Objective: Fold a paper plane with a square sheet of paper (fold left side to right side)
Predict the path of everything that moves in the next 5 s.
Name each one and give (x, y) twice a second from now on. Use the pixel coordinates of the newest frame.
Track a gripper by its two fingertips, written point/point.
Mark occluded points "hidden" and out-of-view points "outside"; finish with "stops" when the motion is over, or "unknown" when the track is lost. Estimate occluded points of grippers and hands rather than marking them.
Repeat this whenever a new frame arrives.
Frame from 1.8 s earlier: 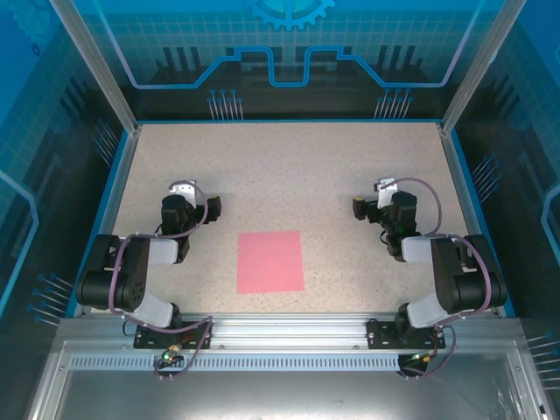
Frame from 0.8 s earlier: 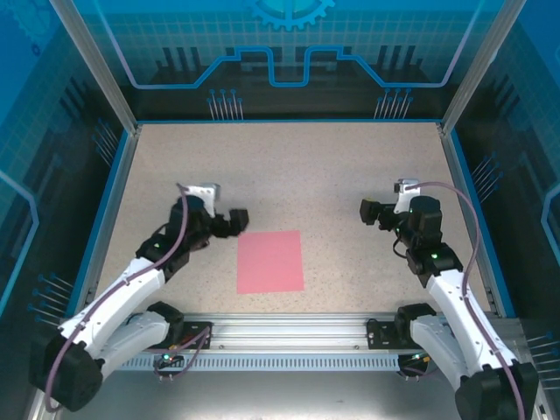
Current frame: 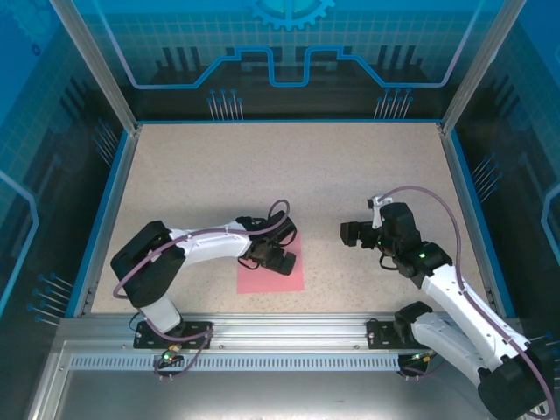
pink paper sheet: (270, 262) (277, 254) (289, 236) (297, 225) (297, 225) (296, 225) (294, 225) (293, 207) (294, 194) (288, 206) (297, 214)
robot's left gripper: (256, 256)/(284, 267) (265, 249)/(292, 259) (291, 216)/(317, 225) (272, 210)/(296, 211) (271, 219)/(286, 217) (272, 224)/(283, 222) (269, 226)/(280, 223) (246, 201)/(258, 197) (252, 189)/(261, 195) (267, 196)/(271, 201) (276, 210)/(276, 210)
robot's right gripper: (346, 225)/(376, 223) (345, 226)/(375, 223) (346, 224)/(376, 220) (335, 218)/(365, 221) (312, 225)/(341, 231) (305, 228)/(334, 233) (293, 229)/(307, 230) (295, 219)/(300, 218) (298, 212)/(300, 209) (295, 223)/(296, 220) (319, 210)/(339, 201)

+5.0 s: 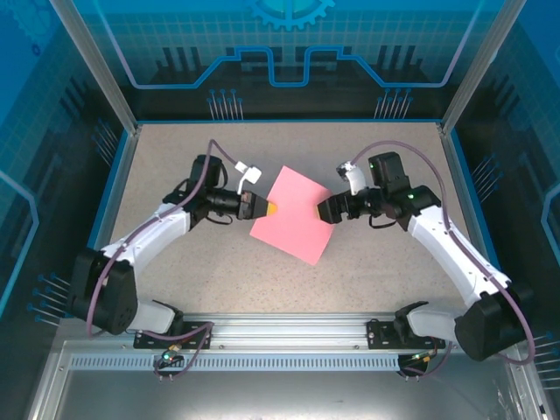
pink paper sheet: (297, 214) (292, 226) (288, 235) (293, 234) (299, 234) (300, 234) (301, 235) stops
robot's left gripper: (275, 209)/(276, 209) (267, 236)/(267, 236) (267, 235)/(268, 235) (282, 223)/(292, 218) (292, 230)/(301, 227) (293, 229)/(300, 226) (284, 228)/(295, 226) (287, 235)/(299, 232) (291, 237)/(301, 237) stops
robot's right gripper: (318, 210)/(338, 201) (316, 223)/(323, 224) (307, 234)/(311, 235) (306, 234)/(310, 235) (312, 219)/(322, 222) (304, 227)/(310, 230) (312, 234)/(312, 234) (316, 236)/(316, 236) (323, 227)/(333, 229) (338, 226)/(350, 229) (338, 226)/(350, 230)

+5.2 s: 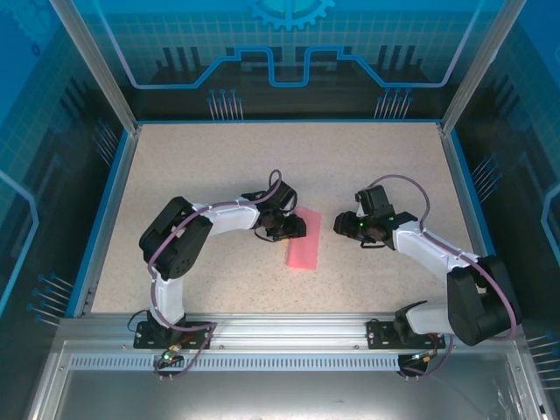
robot's right gripper: (338, 226)/(350, 230) (337, 227)/(349, 230) (337, 227)/(349, 231) (337, 227)/(349, 231) (336, 227)/(348, 231) (335, 228)/(347, 231) (324, 237)/(325, 237) (316, 239)/(316, 239) stops

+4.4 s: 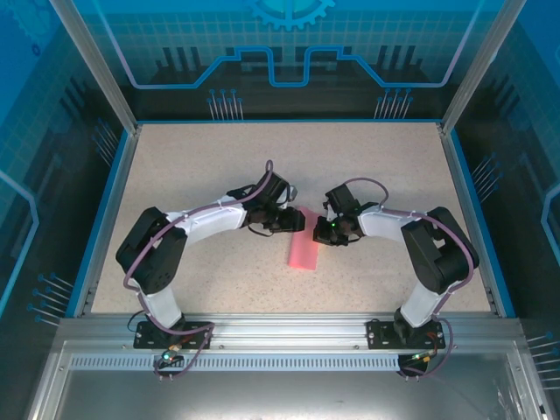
robot's left gripper: (293, 228)/(302, 228) (296, 239)/(302, 239) (285, 240)/(292, 239) (294, 240)/(301, 239) (297, 244)/(304, 243) (297, 244)/(303, 243) (295, 247)/(301, 247) (290, 262)/(296, 263) (285, 276)/(292, 277) (289, 250)/(295, 250) (295, 255)/(301, 255)
robot's right gripper: (316, 240)/(316, 240) (316, 240)/(316, 240) (316, 240)/(316, 240) (316, 240)/(316, 240) (315, 239)/(315, 239) (305, 223)/(305, 223) (305, 228)/(305, 228) stops

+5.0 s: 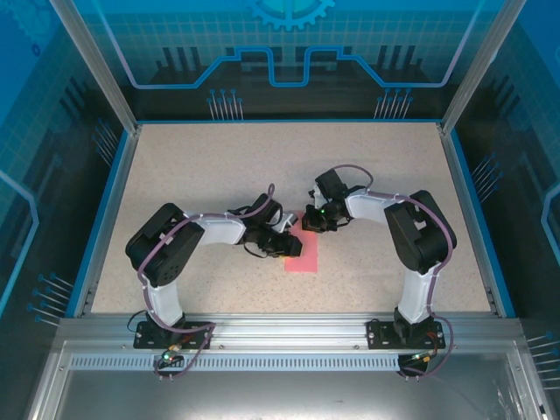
pink paper sheet: (302, 241) (301, 240) (301, 240) (301, 240) (301, 241) (301, 241) (303, 241) (310, 238) (320, 233) (305, 241) (305, 241)
robot's left gripper: (295, 256)/(301, 255) (295, 256)/(301, 256) (295, 256)/(301, 255) (302, 243)/(309, 242) (301, 241)/(308, 240) (295, 224)/(302, 223) (289, 213)/(297, 211) (281, 207)/(290, 204) (289, 233)/(298, 231) (287, 232)/(296, 230) (293, 241)/(301, 238)
robot's right gripper: (304, 229)/(304, 229) (309, 220)/(315, 221) (312, 258)/(313, 258) (313, 259)/(313, 259) (313, 259)/(313, 259) (314, 259)/(314, 259) (316, 258)/(316, 258) (315, 257)/(319, 257) (325, 237)/(341, 239) (320, 241)/(334, 243) (320, 242)/(334, 244)

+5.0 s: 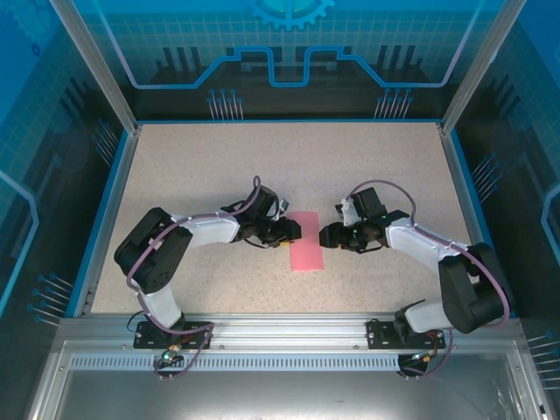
robot's left gripper: (293, 241)/(301, 238) (292, 248)/(300, 245) (291, 248)/(298, 246) (291, 248)/(298, 246) (291, 248)/(299, 246) (287, 239)/(298, 237) (298, 260)/(313, 269) (309, 261)/(325, 273) (305, 258)/(320, 270) (310, 262)/(316, 267) (311, 265)/(312, 266)
robot's right gripper: (320, 242)/(334, 244) (319, 246)/(332, 249) (316, 247)/(329, 251) (309, 228)/(321, 231) (307, 228)/(318, 231) (310, 227)/(313, 228) (309, 223)/(312, 224) stops

